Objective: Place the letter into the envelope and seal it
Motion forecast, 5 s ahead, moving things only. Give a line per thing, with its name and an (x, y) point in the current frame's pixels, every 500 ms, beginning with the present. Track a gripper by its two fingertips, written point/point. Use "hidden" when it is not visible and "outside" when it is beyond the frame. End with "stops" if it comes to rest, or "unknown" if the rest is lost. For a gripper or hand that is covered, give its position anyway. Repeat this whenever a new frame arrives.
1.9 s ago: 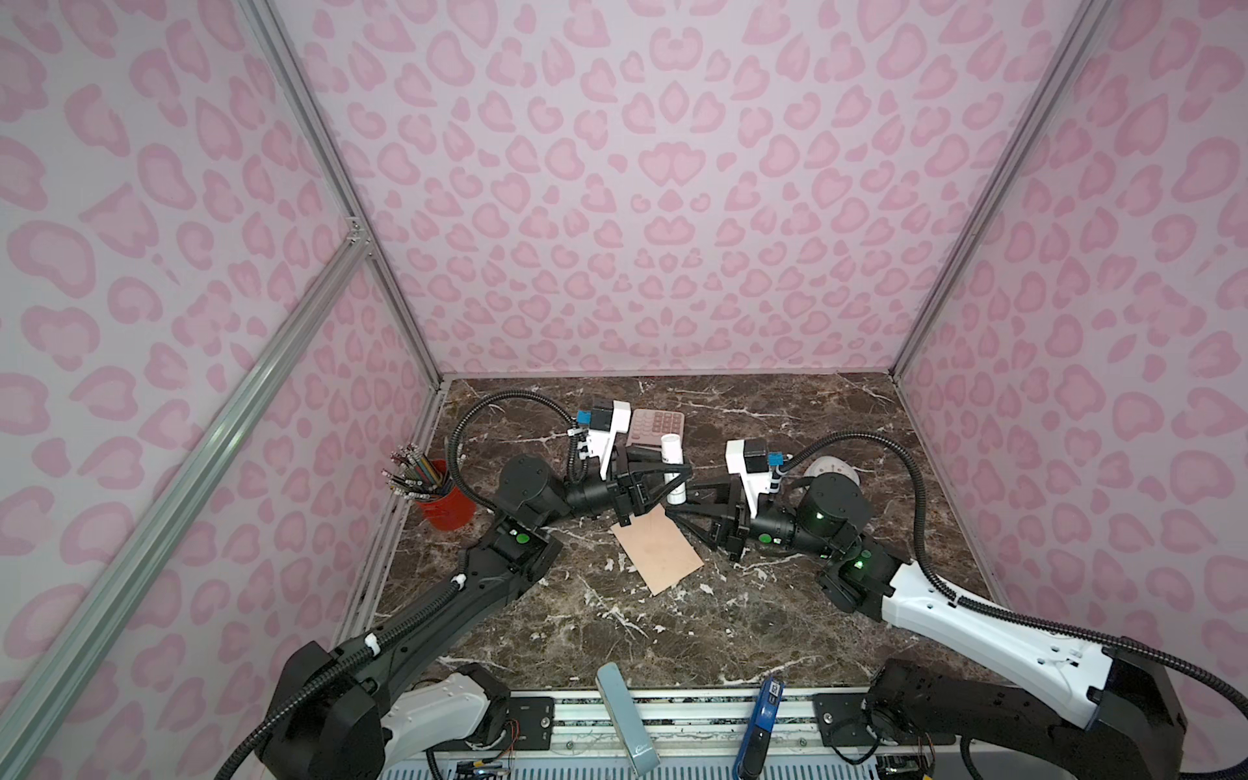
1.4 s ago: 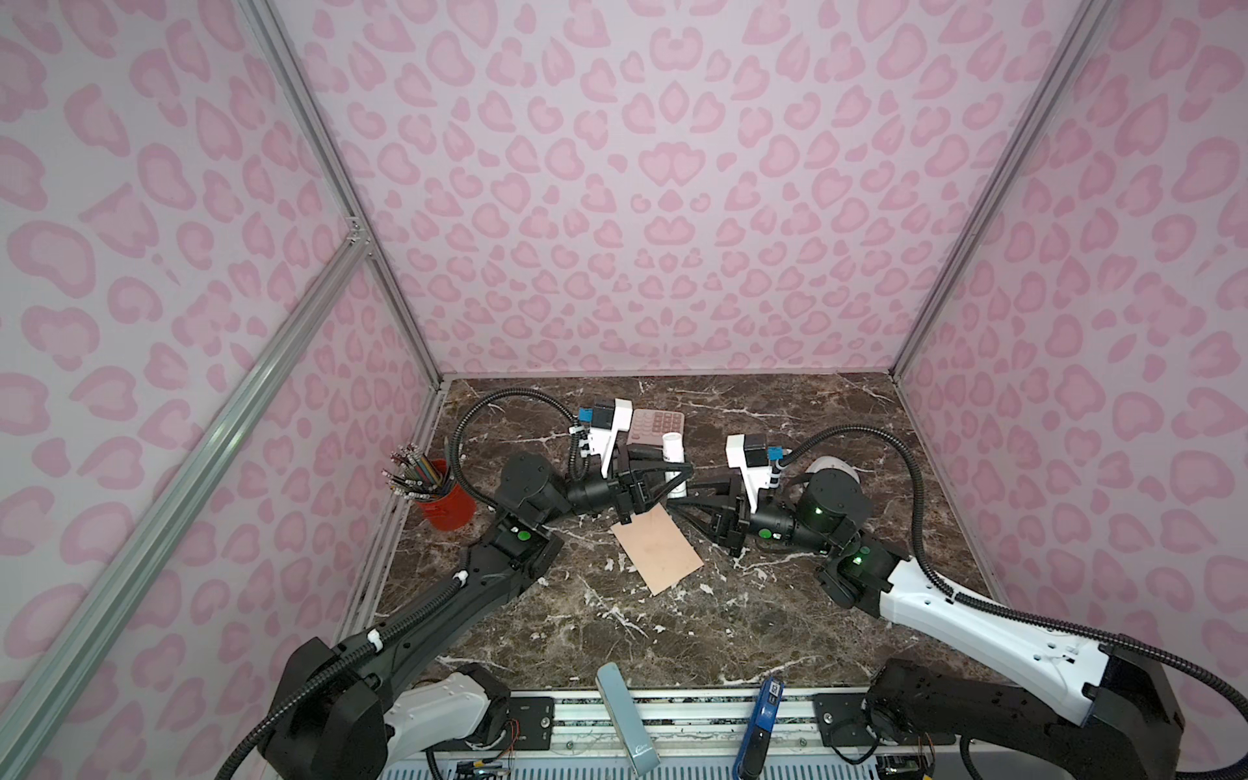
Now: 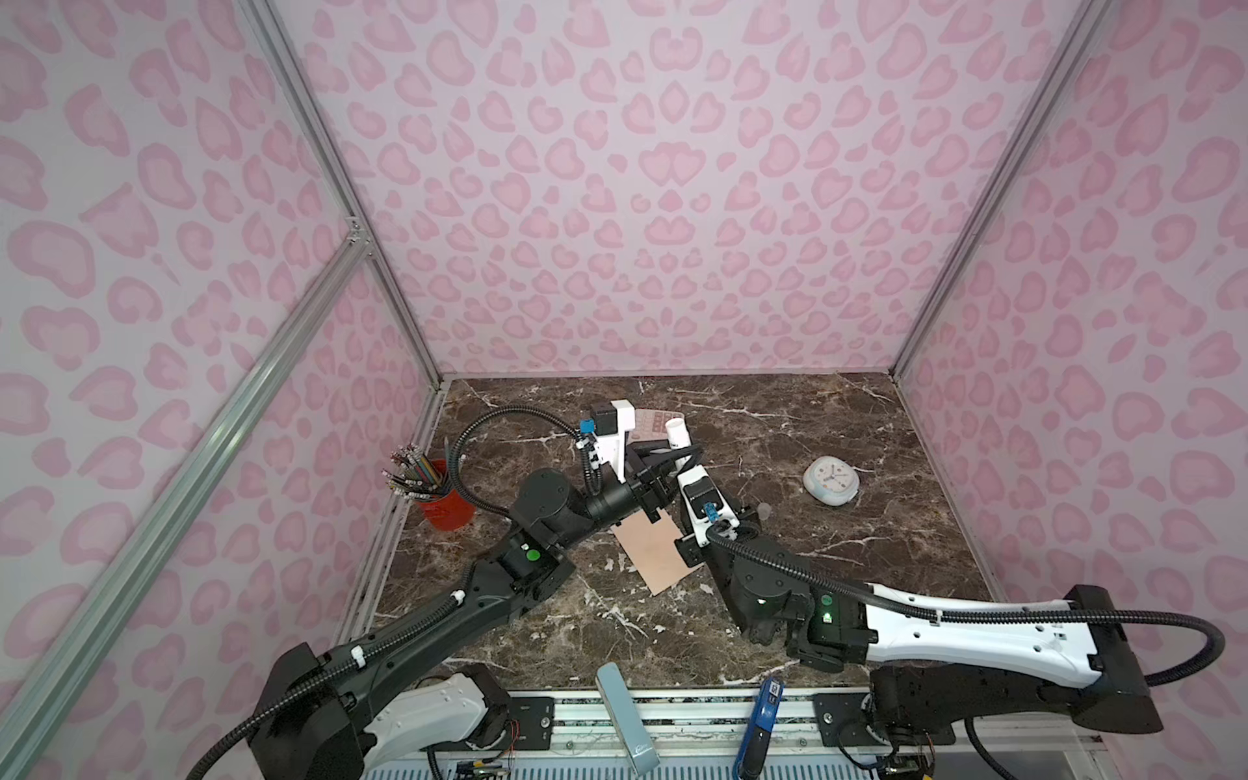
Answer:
white glue stick: (683, 450) (668, 445) (675, 450) (690, 466) (689, 463) (679, 458) (672, 456) (663, 454) (651, 451) (669, 459) (684, 471)
robot's left gripper: (692, 441)/(700, 449) (671, 433)/(682, 437) (692, 444)/(699, 451) (703, 460)/(708, 469) (704, 457)/(708, 466) (688, 447)/(695, 454) (675, 442)/(684, 448) (666, 438)/(675, 444) (651, 437)/(661, 441) (678, 448)/(685, 454) (700, 466)/(704, 474)
robot's right gripper: (679, 482)/(693, 475) (685, 495)/(704, 480) (693, 500)/(706, 484) (680, 504)/(687, 486) (680, 496)/(685, 486) (670, 488)/(679, 480) (659, 484)/(672, 477) (654, 493)/(672, 483) (709, 492)/(729, 480) (699, 509)/(711, 495) (683, 514)/(690, 495)

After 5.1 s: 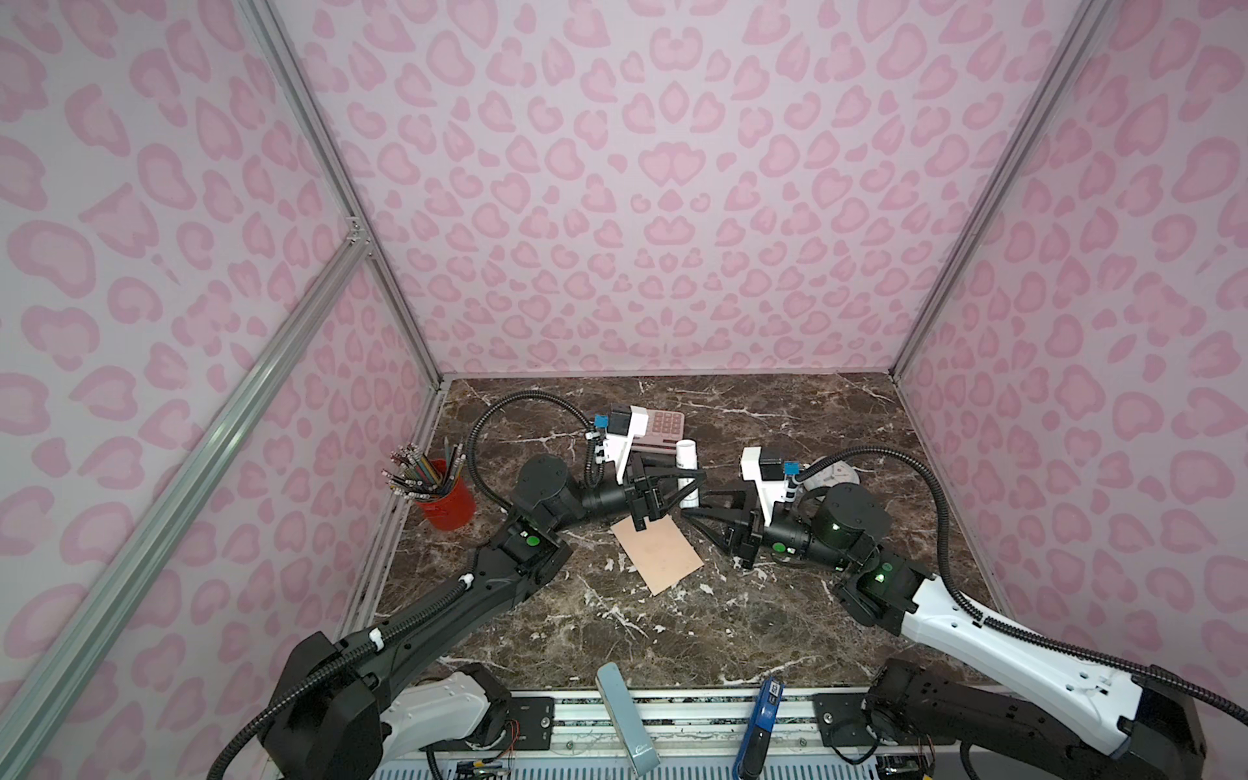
white glue stick: (686, 474) (686, 469) (686, 462) (673, 474) (660, 487) (653, 497) (650, 506) (648, 511) (650, 510) (651, 509) (661, 504)
clear glue cap: hidden hidden hidden hidden (764, 511) (764, 511) (764, 511) (765, 508) (766, 500) (766, 491) (747, 489)
robot's left gripper: (701, 468)/(704, 476) (703, 464)/(706, 473) (696, 453)/(703, 461) (669, 441)/(679, 447) (669, 467)/(678, 474) (657, 494)/(667, 501) (655, 501)/(664, 508) (657, 503)/(666, 511) (658, 504)/(667, 511) (658, 501)/(668, 509) (666, 494)/(675, 502)
robot's right gripper: (681, 512)/(687, 496) (681, 502)/(685, 493) (683, 496)/(691, 487) (716, 502)/(731, 489) (762, 470)/(784, 467) (758, 497)/(777, 497) (758, 503)/(777, 505) (756, 508)/(772, 511) (759, 509)/(772, 511) (763, 484)/(774, 486) (763, 480)/(774, 480)

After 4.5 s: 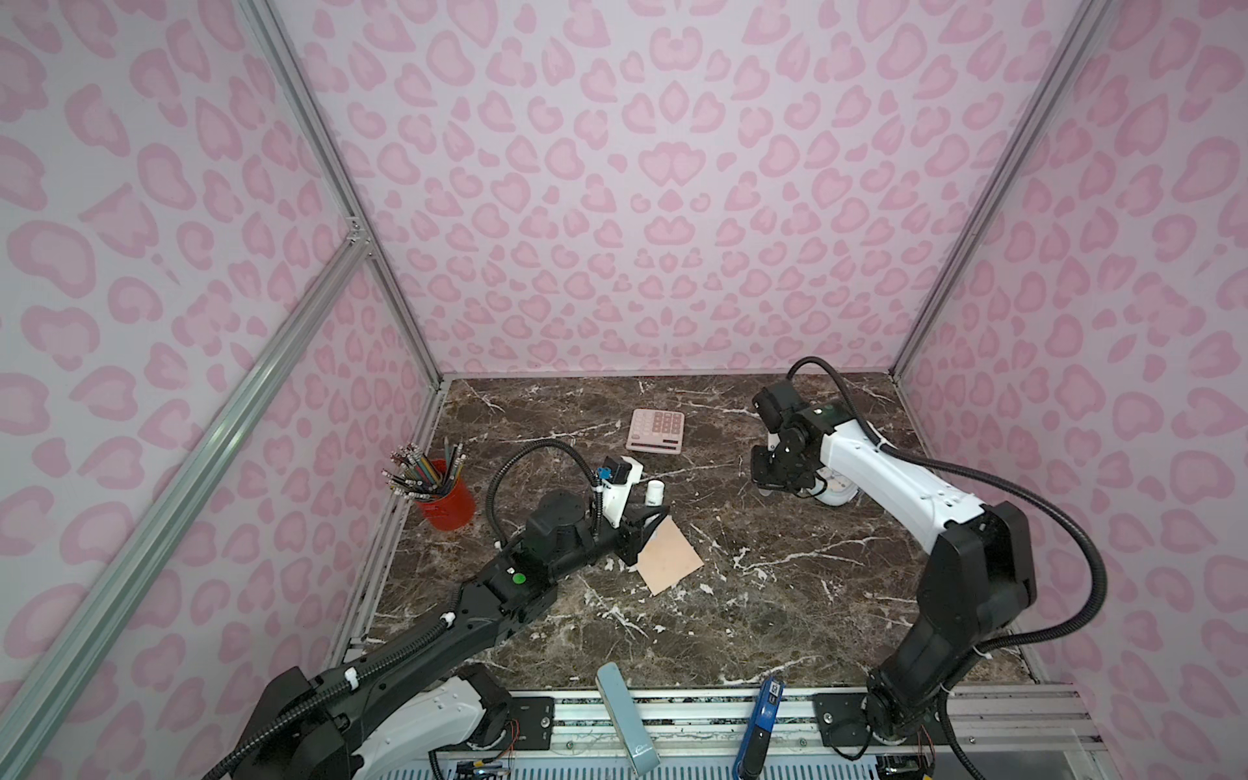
white glue stick: (651, 509) (661, 504) (671, 500) (679, 496) (683, 495) (683, 496) (681, 499) (680, 502) (679, 505) stops
clear glue cap: (766, 491) (747, 489) (727, 487) (712, 482) (705, 476) (702, 475) (698, 478) (696, 481) (694, 486) (691, 489) (686, 496)
robot's left gripper: (658, 501)/(668, 509) (666, 494)/(675, 502) (680, 487)/(690, 495) (691, 488)/(700, 497) (698, 490)/(707, 500) (699, 490)/(708, 501) (696, 492)/(705, 503) (694, 495)/(703, 507) (690, 500)/(700, 511) (687, 500)/(696, 511) (681, 506)/(690, 517)
robot's right gripper: (763, 484)/(774, 486) (763, 480)/(774, 480) (727, 486)/(735, 486) (712, 483)/(720, 483) (707, 473)/(714, 474) (705, 472)/(712, 473) (702, 475)/(709, 475) (697, 477)/(704, 478) (693, 482)/(700, 482) (688, 484)/(695, 484) (678, 498)/(686, 497)

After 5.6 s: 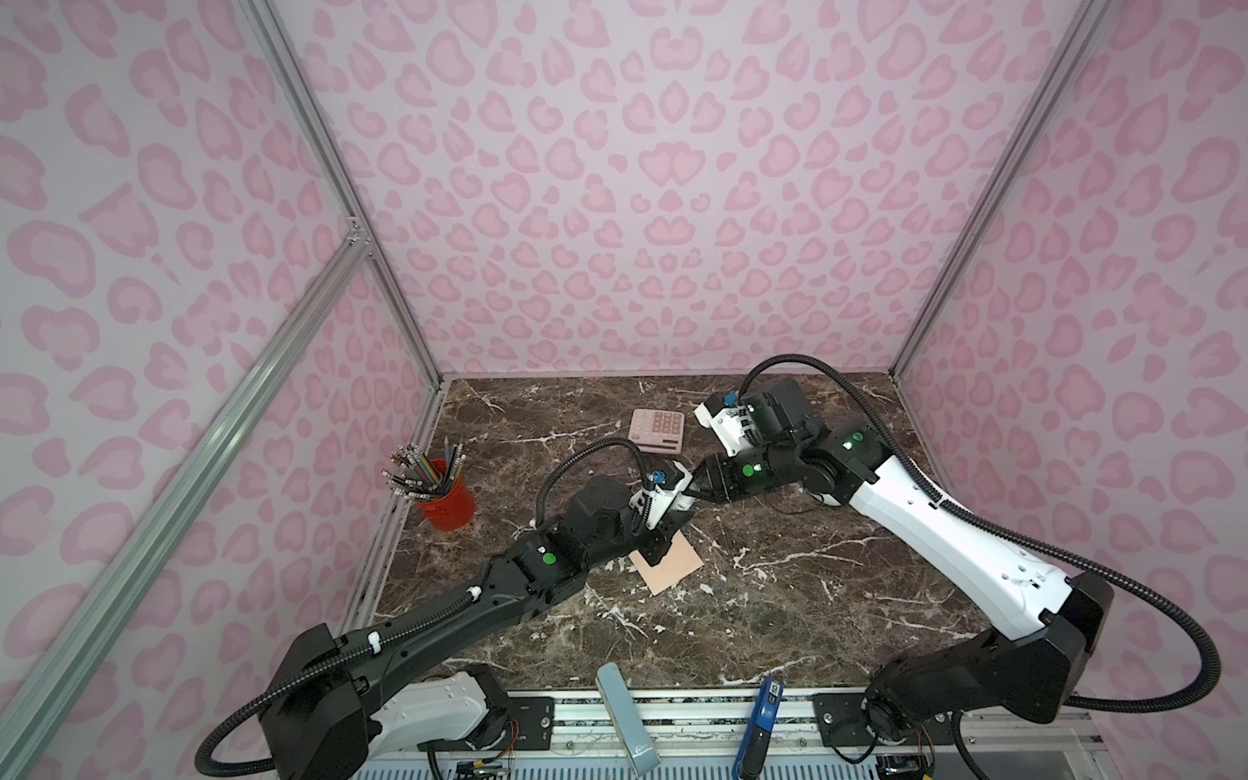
white glue stick: (675, 511) (673, 513) (644, 520) (616, 527) (596, 544) (585, 559) (581, 563) stops
robot's left gripper: (685, 502)/(694, 513) (685, 501)/(694, 512) (682, 498)/(692, 510) (624, 504)/(636, 510) (591, 534)/(603, 535) (581, 555)/(593, 555) (578, 563)/(591, 564) (574, 563)/(594, 564) (572, 557)/(602, 558) (573, 538)/(608, 539) (553, 488)/(602, 489)
robot's right gripper: (682, 491)/(690, 489) (682, 488)/(694, 486) (698, 458)/(715, 456) (728, 478)/(745, 476) (720, 499)/(737, 496) (716, 505)/(732, 502) (717, 506)/(733, 503) (718, 506)/(734, 502) (720, 506)/(736, 502) (724, 502)/(740, 498) (747, 486)/(766, 481)

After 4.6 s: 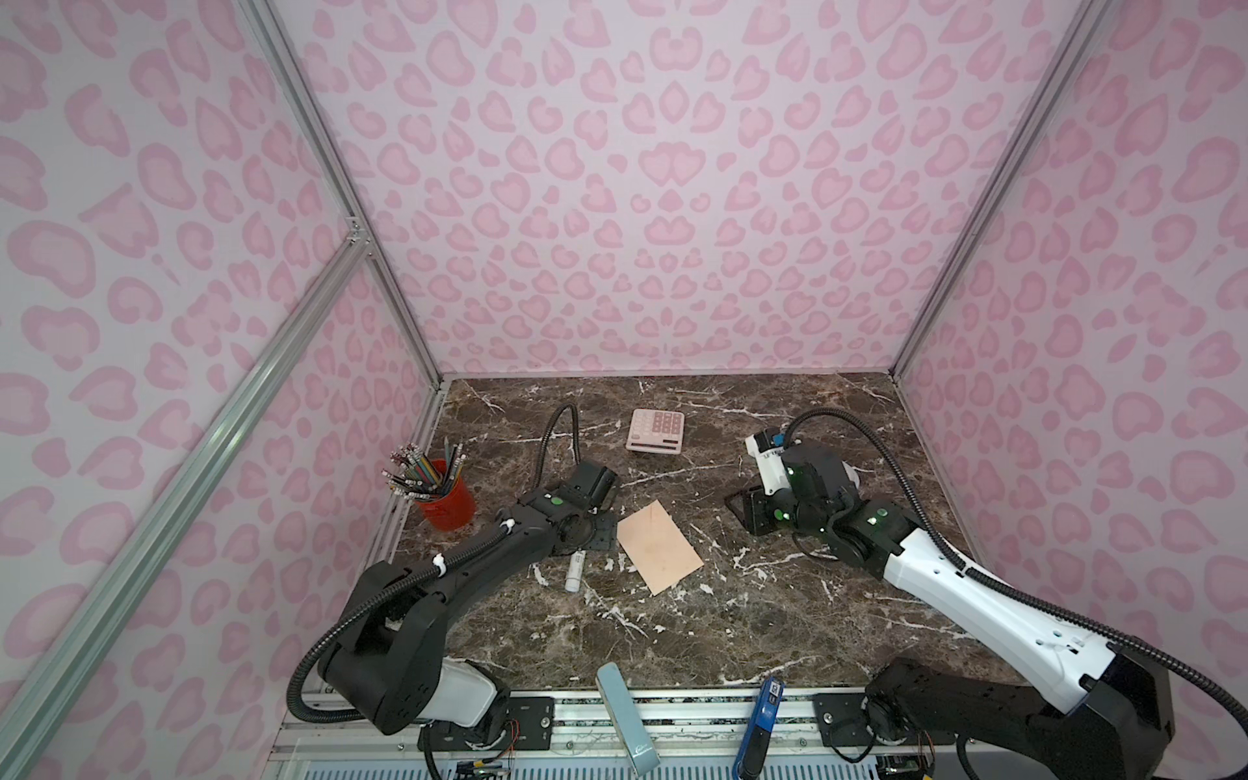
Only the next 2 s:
robot's left gripper: (572, 531)/(608, 533) (539, 475)/(591, 473) (474, 485)/(524, 467) (446, 489)/(497, 468) (458, 502)/(508, 487)
robot's right gripper: (725, 500)/(741, 496) (760, 485)/(783, 480) (826, 486)/(879, 492) (831, 475)/(881, 483) (824, 474)/(874, 480)

